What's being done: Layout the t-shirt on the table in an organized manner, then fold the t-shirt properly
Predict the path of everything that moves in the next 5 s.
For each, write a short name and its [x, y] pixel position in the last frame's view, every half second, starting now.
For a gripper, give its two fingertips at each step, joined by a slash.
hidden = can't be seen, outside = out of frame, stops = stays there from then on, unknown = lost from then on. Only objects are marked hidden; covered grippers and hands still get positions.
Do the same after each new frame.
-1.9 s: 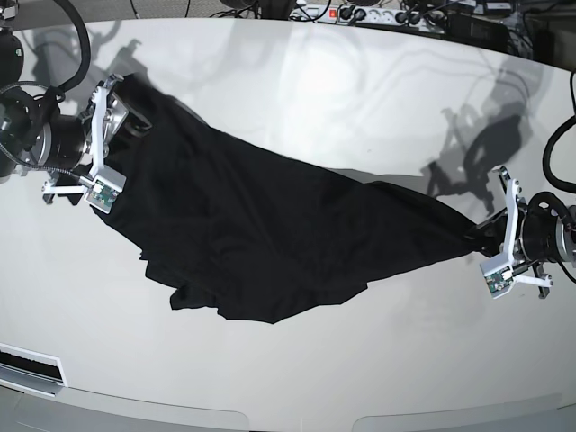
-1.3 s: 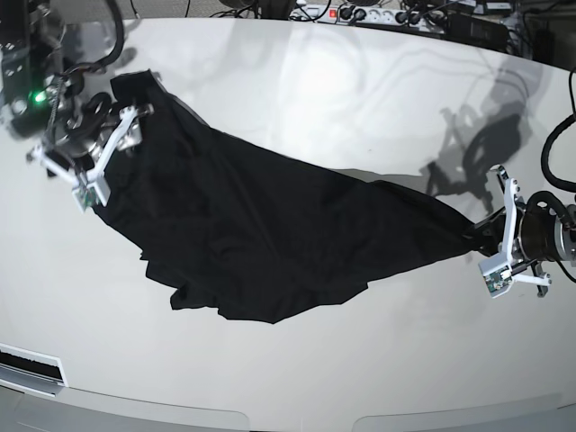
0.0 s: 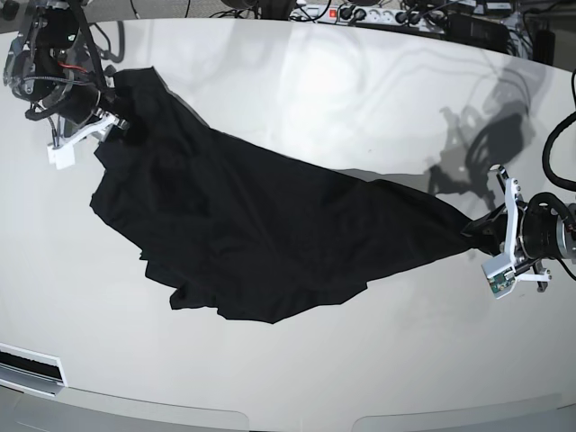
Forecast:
black t-shirt: [256, 218] [255, 212] [252, 217] [249, 261] [255, 286] [263, 251] [266, 244] [268, 226] [271, 199] [274, 173] [276, 151]
robot's left gripper: [475, 245]/[474, 244] [480, 246]/[479, 244] [480, 171]/[479, 169] [491, 93]/[490, 91] outside [527, 240]/[526, 239] [520, 228]/[519, 227] [509, 179]/[509, 178] [505, 141]/[504, 140] [515, 69]/[514, 68] [513, 33]/[513, 32]
robot's right gripper: [146, 145]/[135, 142] [132, 166]/[131, 167] [98, 145]/[97, 146] [99, 71]/[98, 72] outside [72, 182]/[70, 184] [85, 157]/[84, 158] [85, 125]/[84, 127] [87, 81]/[86, 83] [95, 37]/[93, 38] outside

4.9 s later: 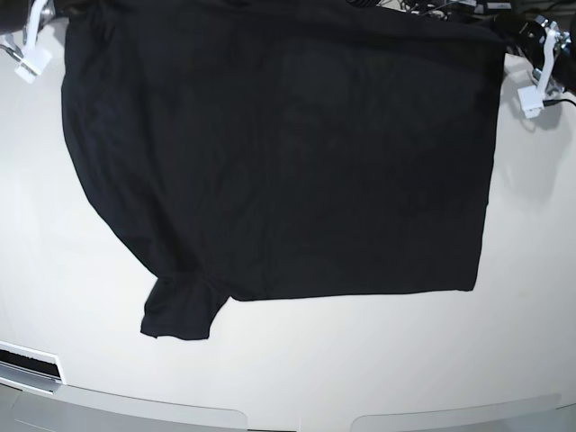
black t-shirt: [276, 151] [276, 148] [276, 148] [276, 156] [273, 162] stops
robot's left gripper: [506, 30]/[506, 29] [523, 36]/[523, 34] [523, 36]/[523, 35] [531, 63]/[531, 62] [501, 96]/[500, 94] [508, 106]/[508, 105] [550, 163]/[533, 142] [550, 157]/[534, 136] stops
robot's right gripper: outside outside outside [90, 44]/[89, 45] [84, 83]/[82, 84] [87, 109]/[86, 110] [83, 129]/[58, 142] [115, 57]/[91, 69] [112, 52]/[80, 56] [139, 53]/[124, 58] [140, 50]/[138, 51]

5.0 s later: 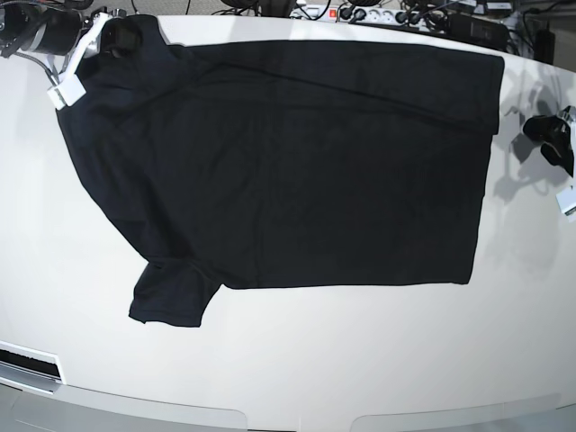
robot's right gripper: [140, 50]/[138, 51] [120, 54]/[93, 58] [124, 55]/[105, 57] [118, 49]/[117, 49] [90, 50]/[72, 50] [107, 57]/[94, 52] [110, 53]/[109, 53] [107, 101]/[106, 102] [131, 132]/[130, 133] [146, 162]/[145, 163] [111, 228]/[78, 236]

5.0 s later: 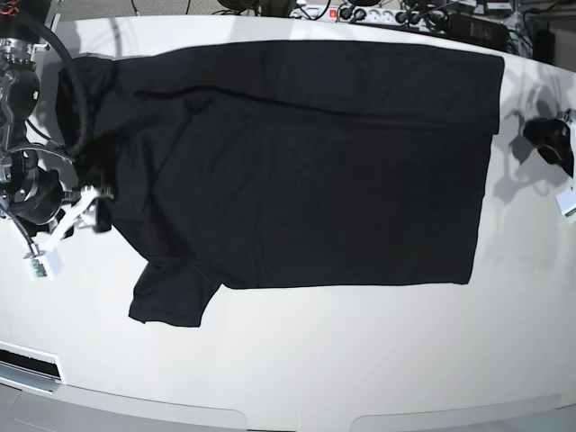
robot's left gripper: [547, 155]/[533, 138] [541, 146]/[541, 146] [541, 146]/[540, 146] [538, 151]/[538, 150] [519, 146]/[519, 146] [514, 148]/[514, 147] [450, 149]/[450, 149] [450, 150]/[449, 149] [457, 150]/[457, 150] [459, 140]/[459, 140] [463, 84]/[462, 83]
robot's right gripper: [111, 228]/[78, 236] [117, 146]/[105, 155] [104, 104]/[78, 115] [113, 134]/[86, 145] [113, 114]/[79, 128] [98, 88]/[66, 92] [95, 96]/[63, 99] [91, 107]/[60, 110] [87, 104]/[81, 104] [79, 107]/[76, 108] [79, 107]/[76, 108]

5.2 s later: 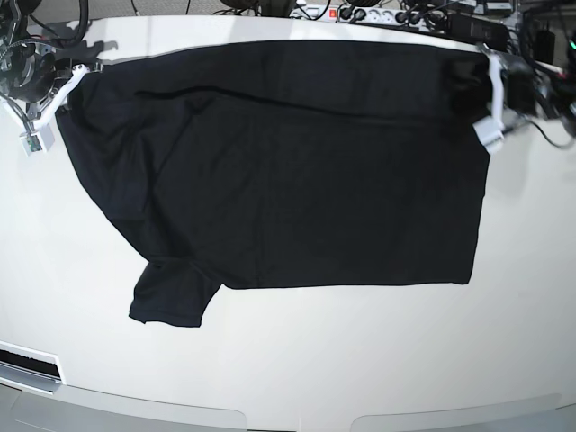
black t-shirt: [275, 166] [275, 166] [274, 166] [273, 166] [272, 166] [274, 168] [281, 168] [291, 165] [293, 164] [295, 163] [296, 159]
robot's left gripper: [458, 81]/[458, 81] [446, 81]/[446, 81] [463, 93]/[463, 93] [482, 104]/[481, 104] [459, 90]/[458, 90] [476, 97]/[475, 96] [493, 101]/[493, 100] [511, 112]/[511, 112] [506, 109]/[505, 109] [510, 128]/[509, 128] [500, 116]/[500, 116]
robot's right gripper: [80, 108]/[77, 108] [80, 107]/[78, 107] [64, 96]/[62, 97] [65, 86]/[63, 88] [65, 91]/[63, 92] [53, 92]/[51, 93] [53, 100]/[50, 102] [66, 84]/[33, 99] [94, 97]/[93, 97] [135, 97]/[134, 97] [133, 86]/[132, 86]

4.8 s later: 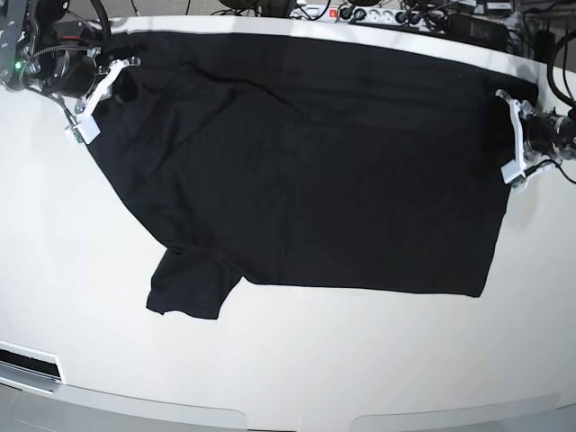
black t-shirt: [295, 163] [296, 154] [298, 147] stops
robot's left gripper: [500, 126]/[499, 126] [500, 103]/[500, 103] [501, 88]/[501, 87] [501, 99]/[500, 99] [511, 124]/[510, 123] [532, 241]/[513, 240] [518, 226]/[498, 231] [479, 239]/[457, 241] [484, 237]/[483, 238] [485, 237]/[483, 237] [480, 238]/[478, 238]
robot's right gripper: [135, 95]/[134, 96] [129, 77]/[128, 77] [130, 72]/[129, 72] [134, 64]/[133, 65] [123, 102]/[122, 102] [136, 126]/[117, 139] [135, 139]/[115, 152] [135, 139]/[116, 152] [108, 207]/[80, 212] [142, 229]/[124, 222] [162, 224]/[142, 218]

